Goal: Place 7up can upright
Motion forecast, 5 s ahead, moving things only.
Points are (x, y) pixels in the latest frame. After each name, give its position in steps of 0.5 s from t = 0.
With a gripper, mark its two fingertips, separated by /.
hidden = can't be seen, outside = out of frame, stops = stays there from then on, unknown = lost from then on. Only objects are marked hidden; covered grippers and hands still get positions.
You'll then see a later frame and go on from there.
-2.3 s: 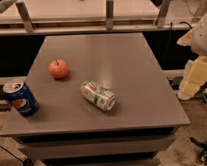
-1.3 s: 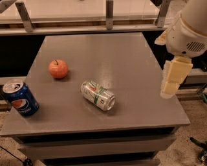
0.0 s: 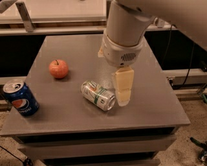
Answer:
white and green 7up can: (98, 96) (98, 96) (98, 96) (98, 96) (98, 96) (98, 96) (98, 96) (98, 96) (98, 96) (98, 95) (99, 91)
robot gripper with yellow fingers: (123, 104)/(104, 75) (116, 103)/(108, 75) (111, 101)/(111, 74) (106, 98)/(111, 73) (94, 97)/(105, 74) (87, 96)/(100, 76) (83, 98)/(99, 80) (81, 104)/(102, 87) (81, 108)/(102, 88) (84, 104)/(99, 88) (87, 100)/(98, 84)

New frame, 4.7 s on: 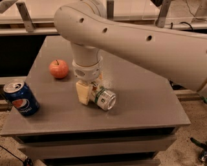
white and green 7up can: (98, 95) (100, 89) (102, 87) (104, 86) (113, 85) (125, 84) (136, 82) (148, 83) (155, 85) (158, 83) (159, 80)
robot gripper with yellow fingers: (85, 103)/(98, 88) (87, 98)/(98, 83) (89, 95)/(99, 80) (89, 94)/(99, 79) (97, 91)/(105, 77) (107, 87)/(113, 74) (117, 83)/(123, 70) (129, 81)/(134, 71) (136, 82)/(142, 71) (141, 78)/(145, 68) (145, 73)/(148, 65)

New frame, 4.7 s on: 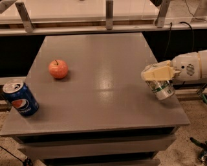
white and green 7up can: (158, 82) (160, 79) (161, 76) (161, 75) (158, 77) (155, 79) (154, 80) (155, 81) (157, 81) (159, 82) (160, 83)
robot gripper with yellow fingers: (142, 76)/(146, 67) (146, 72)/(149, 64) (151, 67)/(152, 60) (153, 66)/(154, 58) (151, 70)/(151, 59) (149, 73)/(148, 61) (148, 75)/(147, 61) (149, 77)/(148, 62) (153, 80)/(151, 63) (160, 85)/(156, 61) (174, 92)/(167, 51)

